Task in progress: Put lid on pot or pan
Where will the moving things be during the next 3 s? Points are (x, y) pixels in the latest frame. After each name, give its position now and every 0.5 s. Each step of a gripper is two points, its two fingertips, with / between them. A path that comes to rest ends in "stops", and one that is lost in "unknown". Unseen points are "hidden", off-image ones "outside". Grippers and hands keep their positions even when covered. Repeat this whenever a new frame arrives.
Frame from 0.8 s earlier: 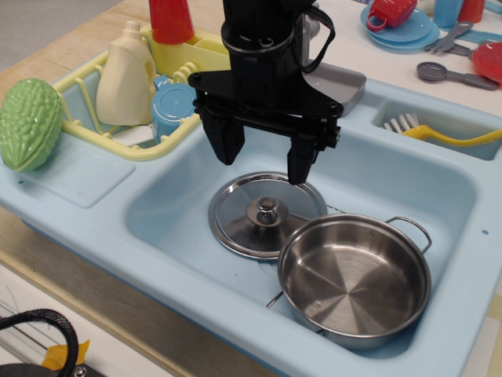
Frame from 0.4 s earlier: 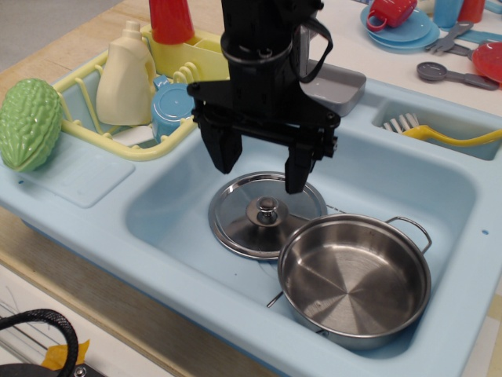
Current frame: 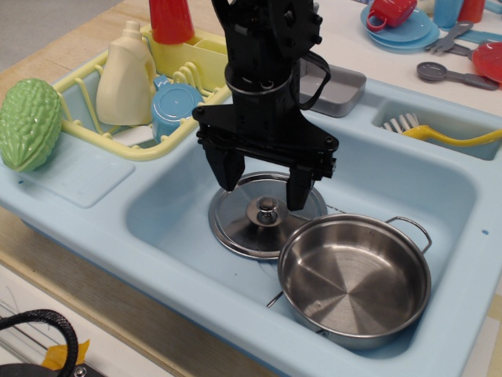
steel lid with knob: (267, 215) (267, 215) (267, 215) (268, 209) (265, 187) (284, 184) (295, 181)
black robot gripper: (229, 191)/(295, 210) (237, 203)/(297, 221) (242, 223)/(289, 236) (257, 214)/(277, 218) (253, 191)/(274, 196) (270, 188)/(294, 193) (280, 187)/(306, 191)

